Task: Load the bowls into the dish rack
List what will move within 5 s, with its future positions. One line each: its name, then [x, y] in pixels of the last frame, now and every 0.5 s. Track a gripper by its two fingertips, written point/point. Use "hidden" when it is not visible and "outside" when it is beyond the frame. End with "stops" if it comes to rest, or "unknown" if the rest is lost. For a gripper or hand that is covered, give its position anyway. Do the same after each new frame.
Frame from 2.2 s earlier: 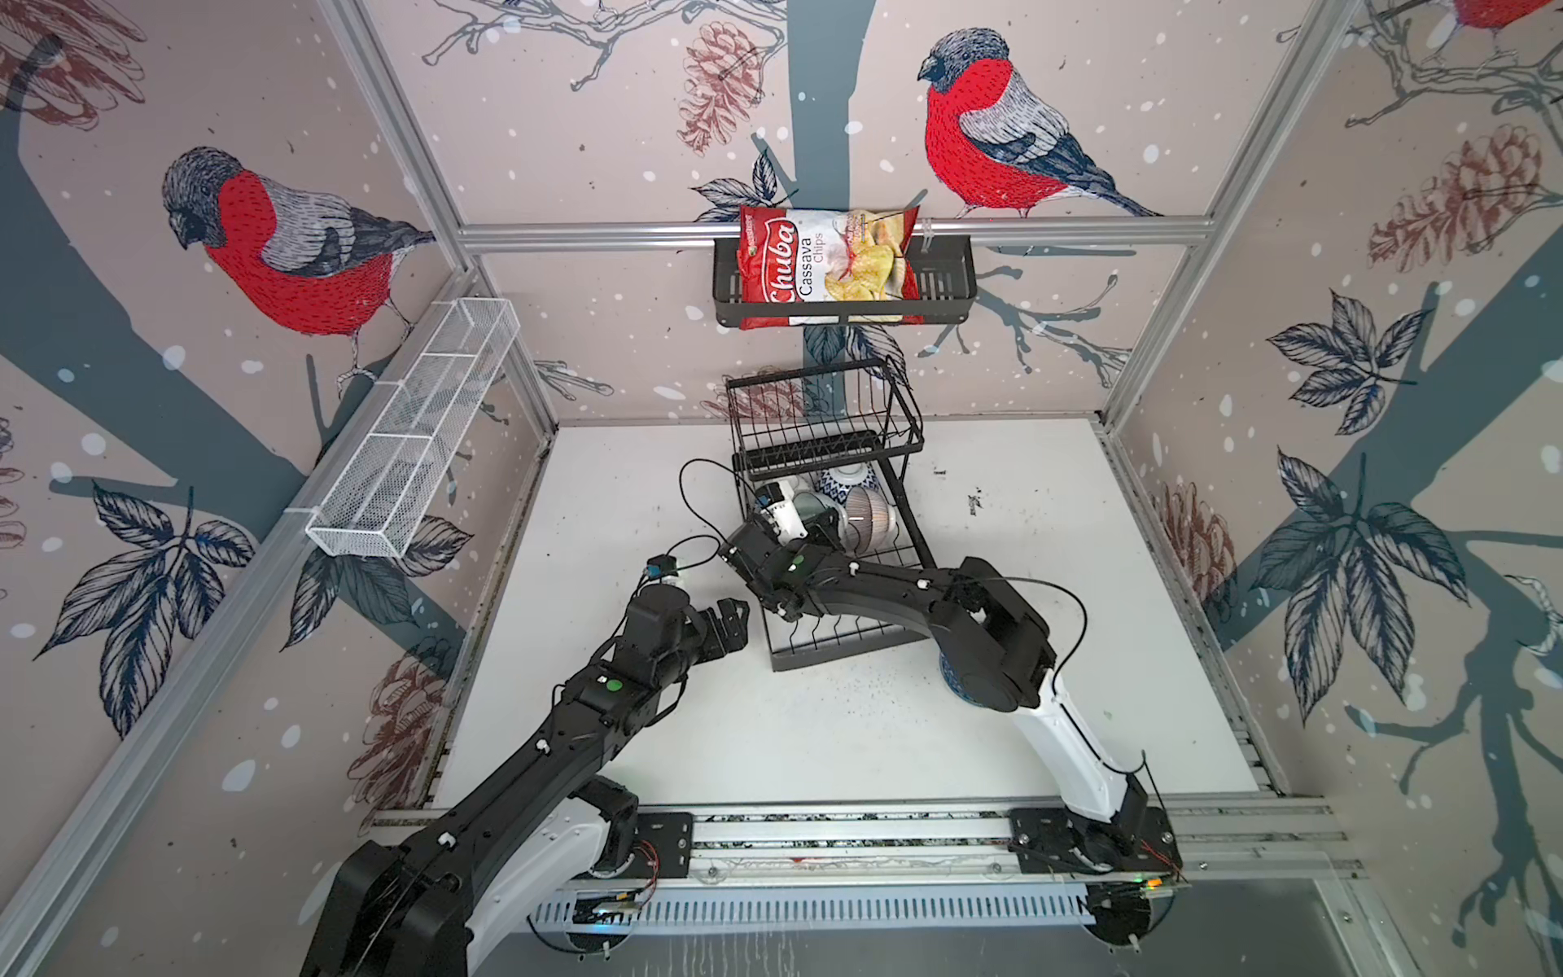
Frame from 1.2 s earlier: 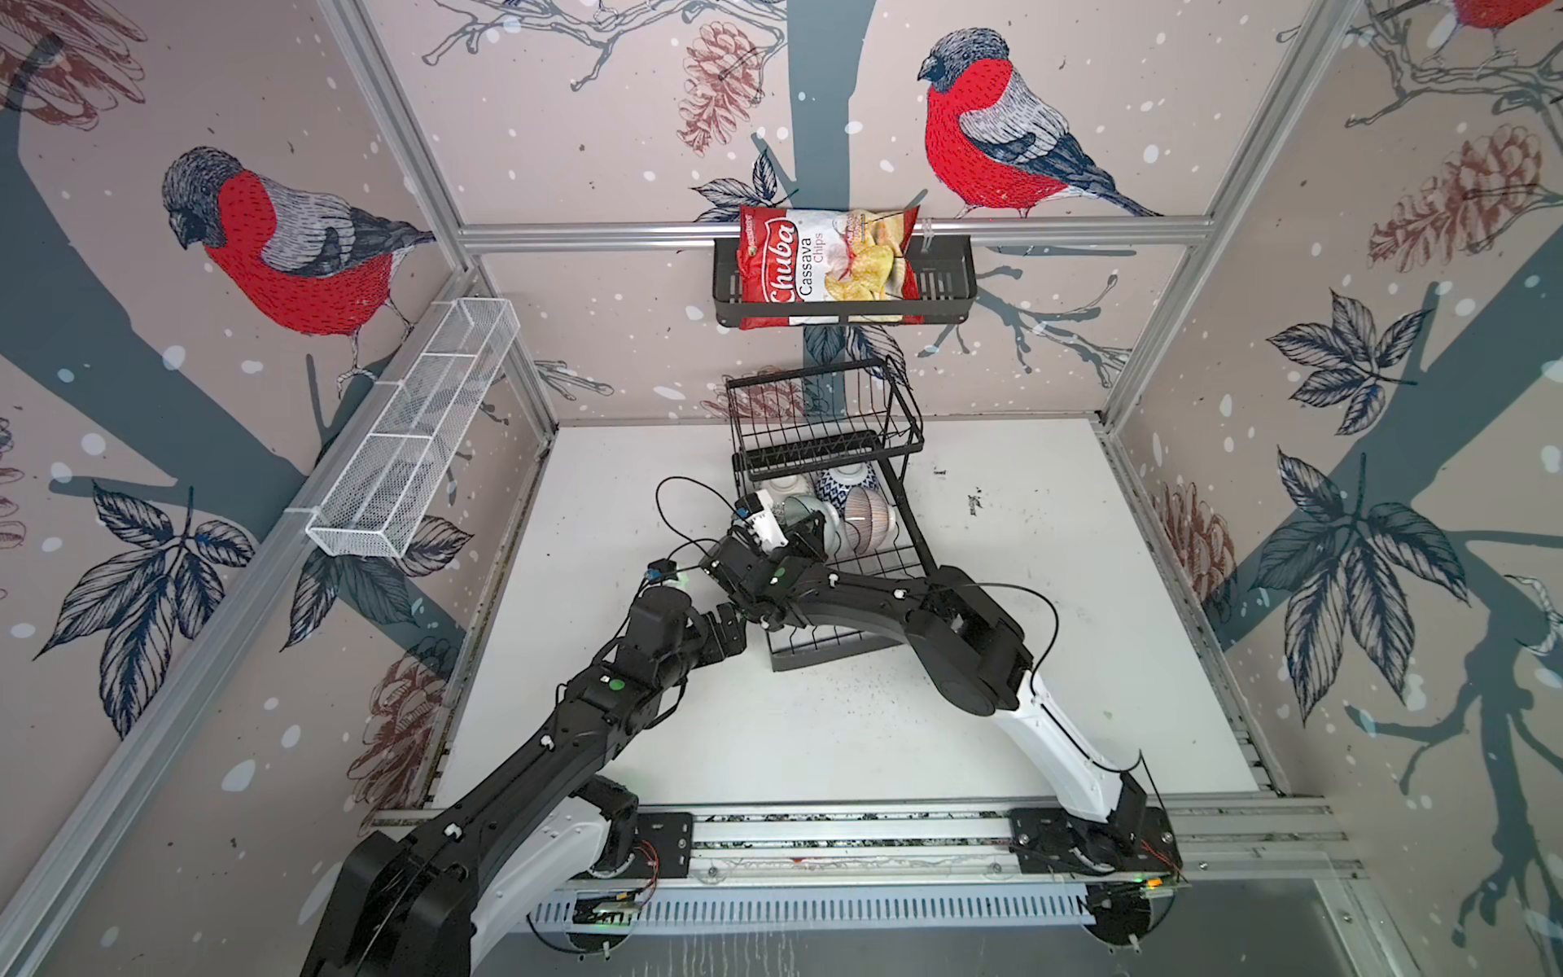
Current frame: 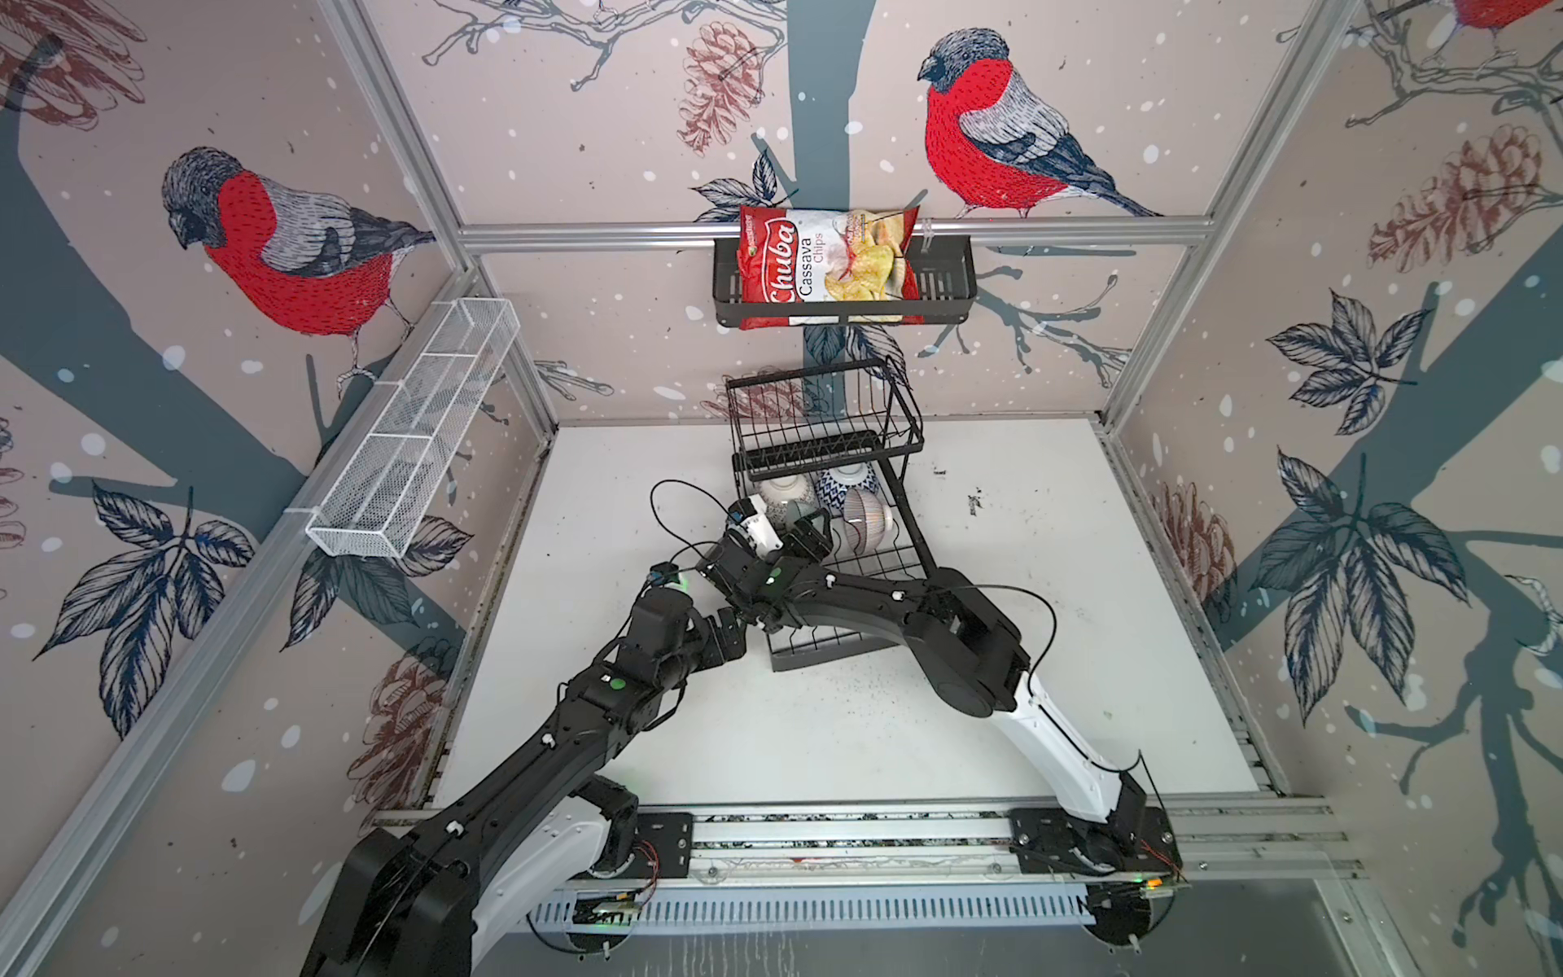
robot's left gripper: [693, 632]/[745, 617] [694, 627]/[745, 613] [697, 616]/[748, 604] [700, 612]/[751, 601] [708, 611]/[758, 602] [737, 604]/[787, 601] [773, 604]/[824, 607] [788, 609]/[842, 614] [805, 611]/[857, 619] stops
robot's right gripper: [794, 533]/[822, 513] [788, 536]/[828, 511] [799, 546]/[845, 523] [811, 546]/[865, 526] [821, 534]/[882, 519] [873, 532]/[937, 528] [922, 546]/[984, 549] [959, 584]/[1021, 595] [990, 620]/[1043, 638] [997, 648]/[1033, 662] [1000, 651]/[1021, 658]

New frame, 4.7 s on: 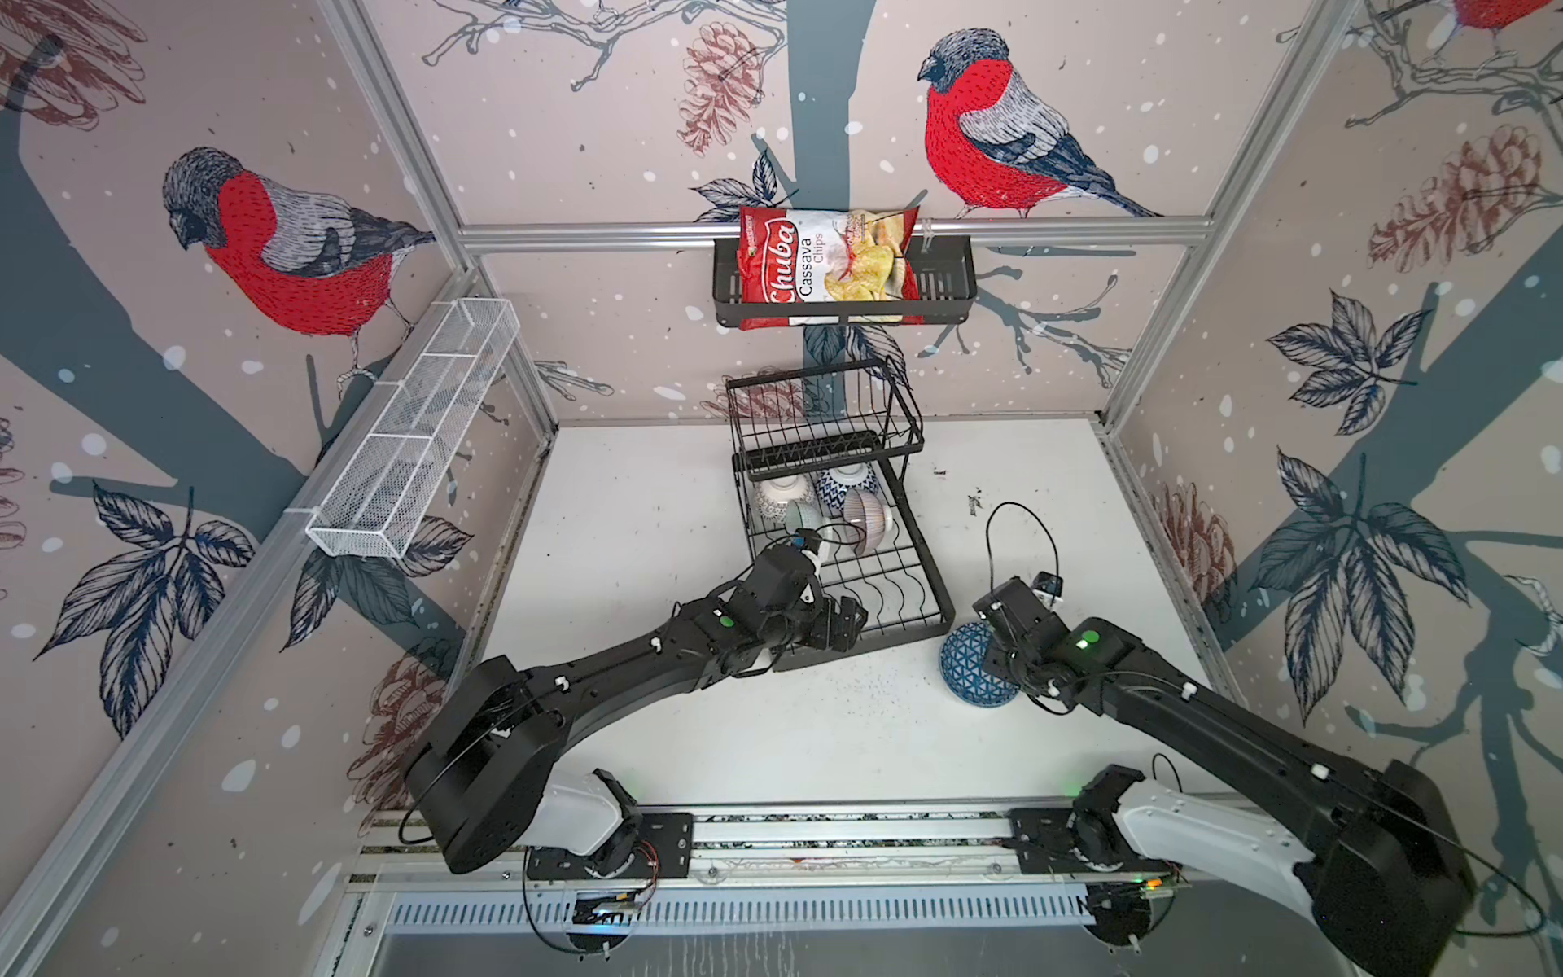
blue patterned bowl: [979, 662] [977, 658] [976, 654] [972, 645] [965, 627] [960, 613] hidden hidden hidden hidden [887, 579]
robot's left gripper: [814, 607]/[866, 617] [814, 606]/[866, 616] [813, 606]/[866, 616] [808, 595]/[861, 604] [782, 590]/[837, 594] [750, 610]/[799, 609] [751, 624]/[793, 621] stops
robot's right gripper: [996, 650]/[1025, 662] [1003, 652]/[1021, 659] [1007, 657]/[1017, 660] [1013, 658]/[1017, 660] [1008, 643]/[1012, 644] [1001, 603]/[1006, 604] [967, 575]/[971, 576] [943, 566]/[947, 565] [920, 556]/[923, 554] stops

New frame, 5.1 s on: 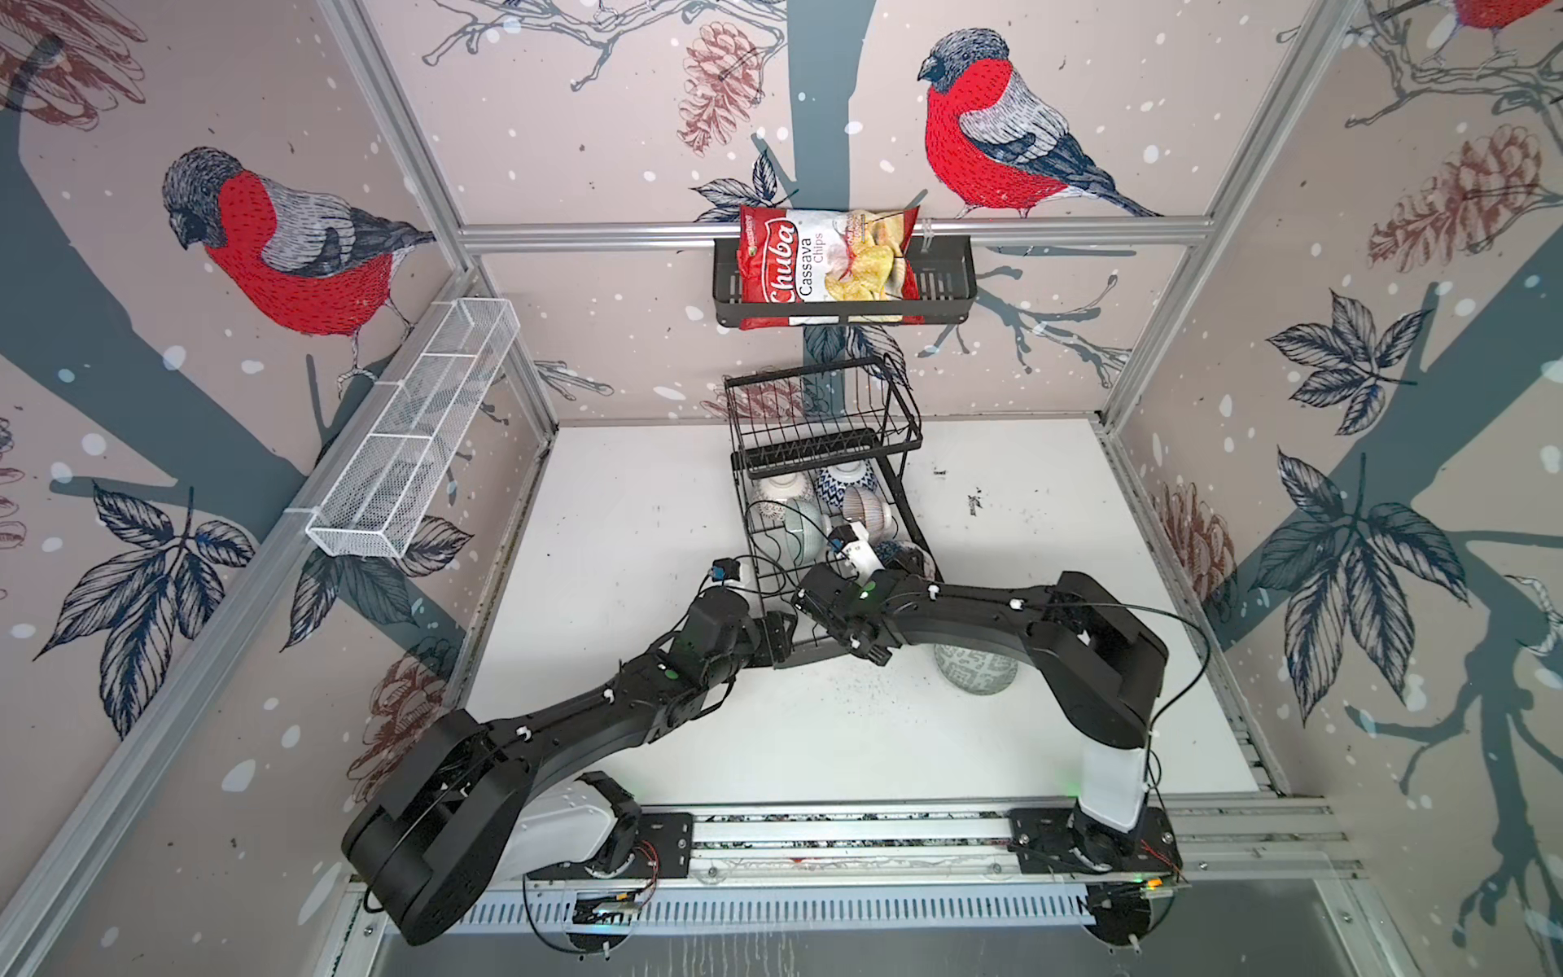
robot's left gripper: [755, 624]/[794, 620] [754, 626]/[793, 622] [741, 633]/[781, 627] [741, 633]/[781, 627] [741, 631]/[781, 625] [752, 620]/[790, 616] [746, 605]/[786, 602] [741, 593]/[782, 592] [752, 597]/[795, 598] [791, 604]/[834, 610] [852, 629]/[897, 643]
robot's right gripper: [916, 556]/[918, 554] [901, 560]/[903, 558] [896, 568]/[900, 563] [893, 577]/[903, 563] [886, 585]/[906, 561] [864, 575]/[892, 552] [852, 568]/[885, 545] [859, 559]/[899, 540] [876, 554]/[922, 541] [928, 539]/[977, 540] [985, 549]/[1033, 560]

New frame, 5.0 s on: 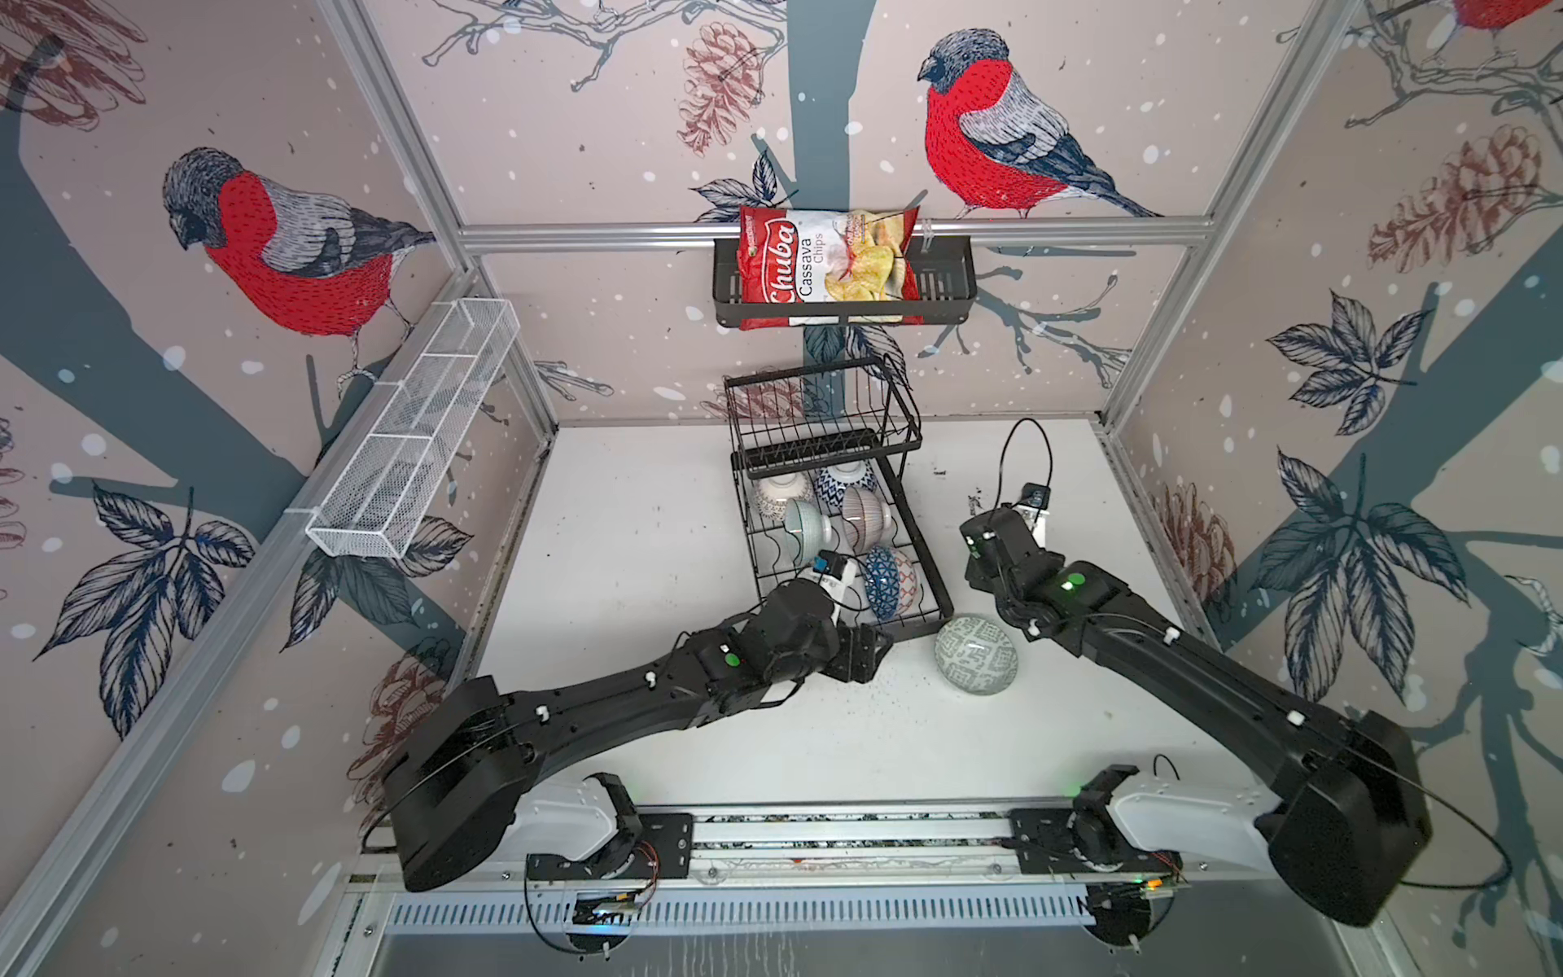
grey-green patterned bowl: [977, 655] [977, 655] [977, 655] [975, 659] [970, 671] [965, 684] [962, 669] [913, 616] [850, 581] [830, 576] [825, 574]
robot's left gripper: [848, 627]/[892, 641] [908, 657]/[948, 674] [923, 663]/[954, 676] [929, 659]/[953, 669] [934, 661]/[942, 665] [931, 664]/[935, 666] [927, 645]/[931, 646] [873, 596]/[877, 598] [804, 573]/[808, 573] [788, 573]/[792, 573] [785, 572]/[789, 572]
robot's right gripper: [985, 547]/[1033, 559] [986, 562]/[1034, 574] [1000, 569]/[1049, 582] [1006, 574]/[1054, 587] [1007, 573]/[1055, 585] [1003, 569]/[1051, 582] [996, 567]/[1044, 580] [975, 561]/[1024, 570] [909, 555]/[953, 553] [852, 565]/[886, 559] [846, 564]/[868, 559]

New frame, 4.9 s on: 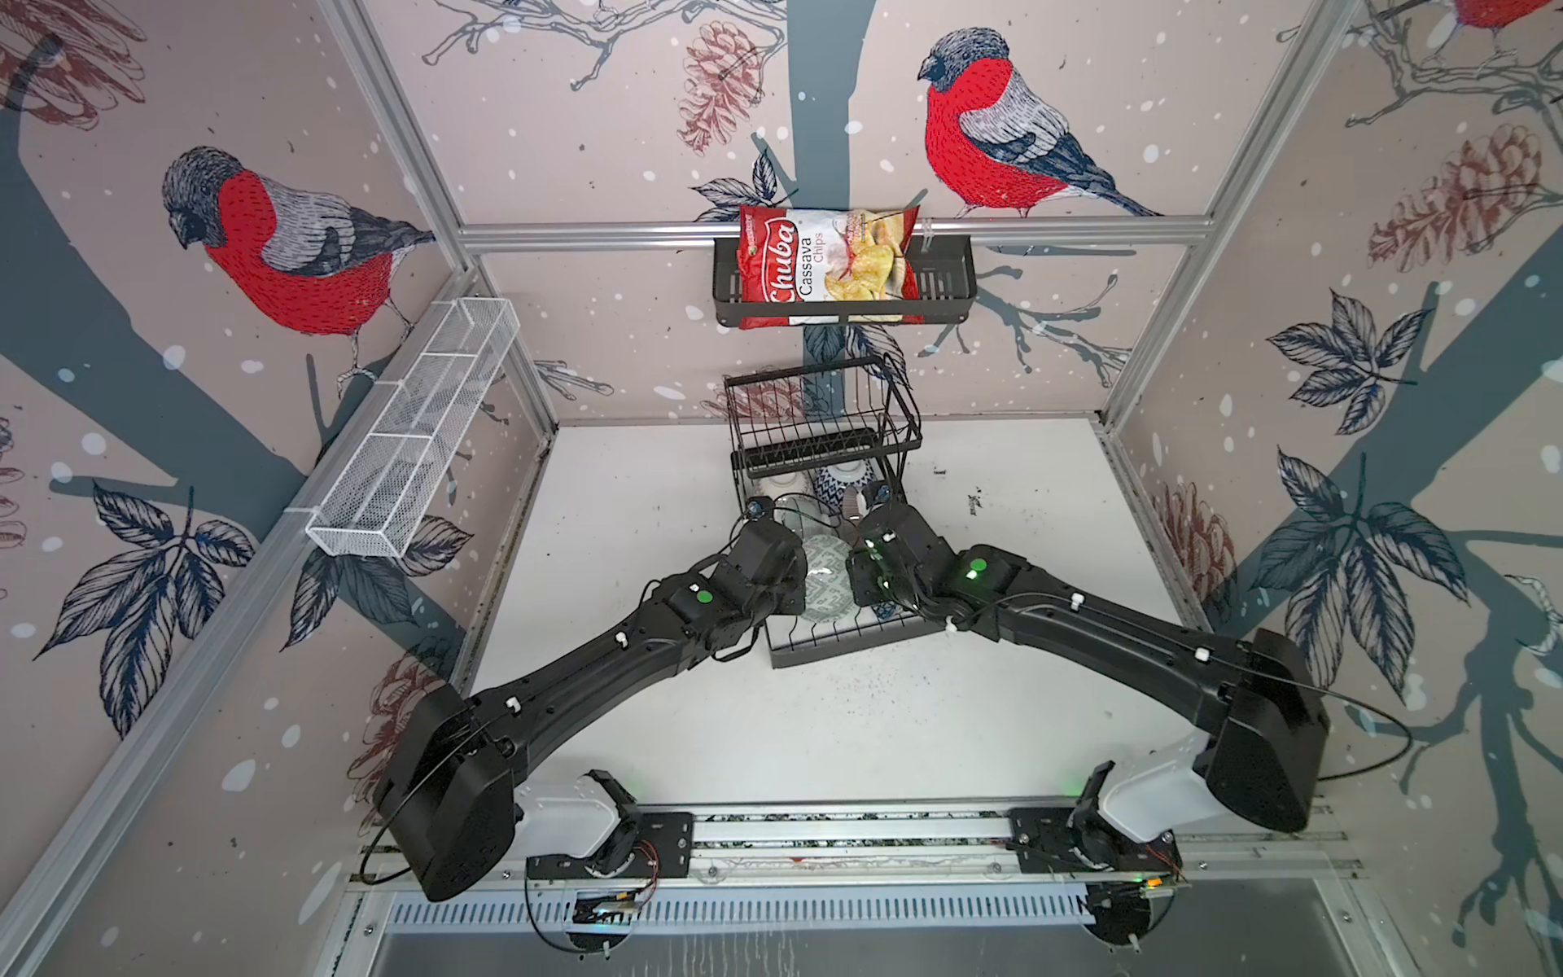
robot's left gripper: [785, 573]/[789, 573] [784, 572]/[788, 572] [776, 577]/[785, 577] [738, 575]/[785, 570] [701, 605]/[752, 594] [687, 599]/[742, 583] [667, 592]/[720, 571] stops
robot's right gripper: [847, 564]/[872, 559] [843, 564]/[855, 561] [842, 566]/[847, 565] [855, 563]/[859, 562] [865, 563]/[869, 562] [870, 564]/[874, 563] [861, 564]/[864, 562] [854, 565]/[857, 563] [848, 568]/[851, 567] [842, 575]/[844, 573] [832, 587]/[839, 580]

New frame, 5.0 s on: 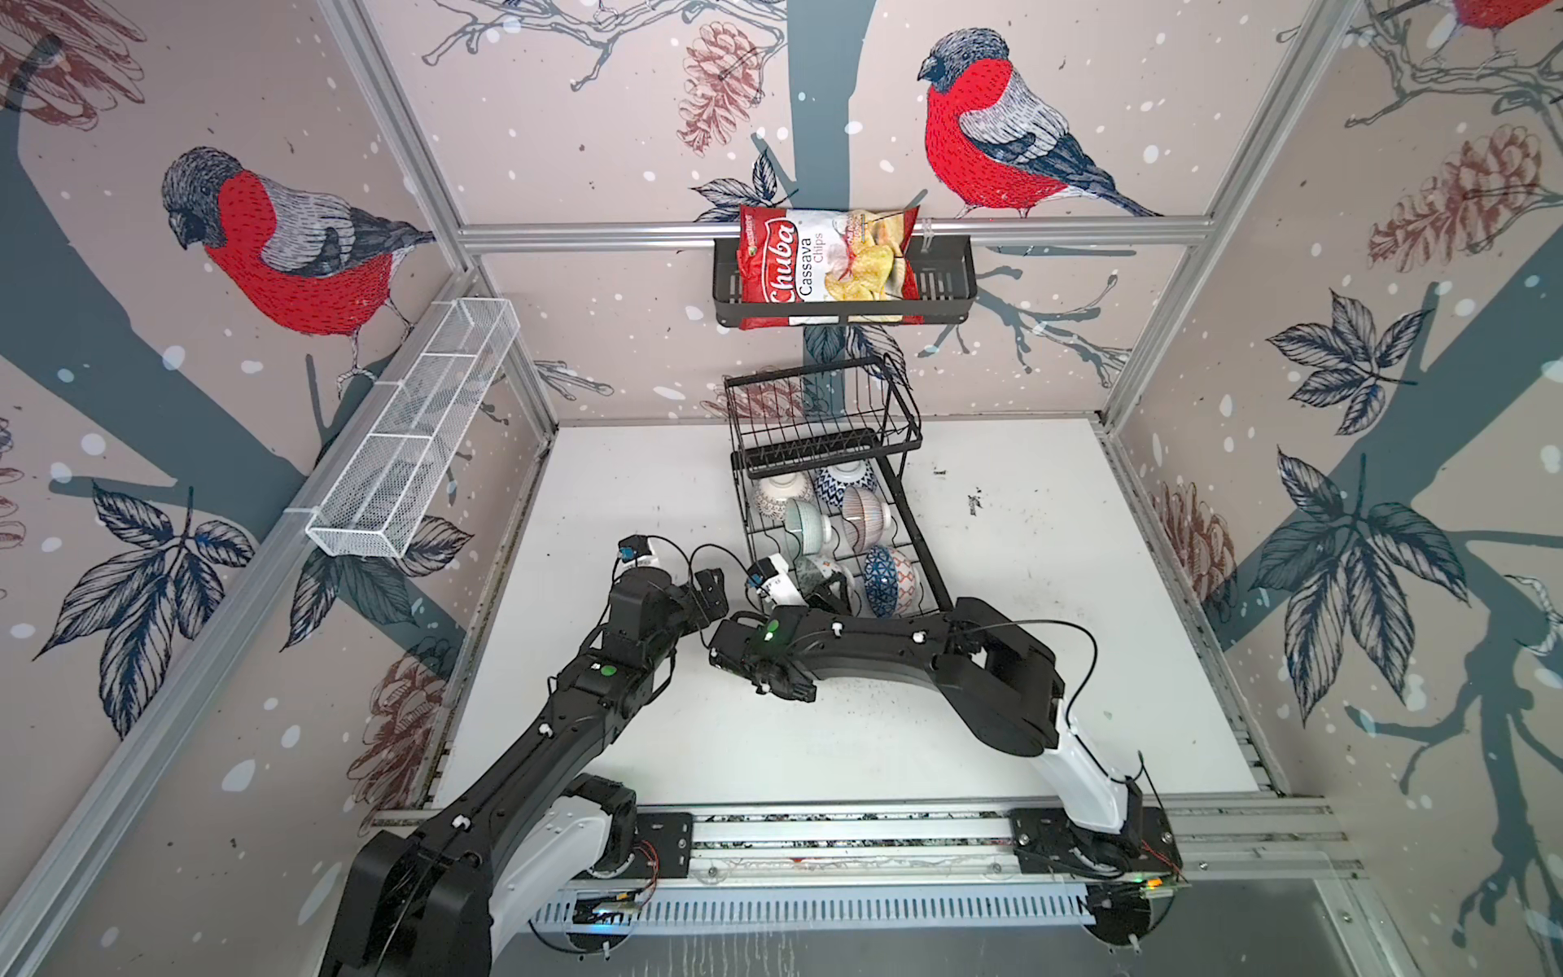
robot's left gripper: [669, 593]/[719, 573] [668, 595]/[719, 575] [667, 597]/[719, 578] [667, 596]/[718, 576] [665, 593]/[717, 573] [663, 589]/[715, 569] [637, 577]/[693, 553] [598, 584]/[657, 560] [586, 575]/[646, 556] stops
robot's right gripper: [832, 586]/[839, 580] [824, 596]/[837, 583] [813, 596]/[832, 580] [801, 601]/[832, 577] [792, 597]/[833, 569] [796, 573]/[851, 546] [903, 522]/[967, 518] [1018, 528]/[1082, 542] [1057, 539]/[1119, 564] [1050, 538]/[1112, 558] [1040, 538]/[1101, 552]

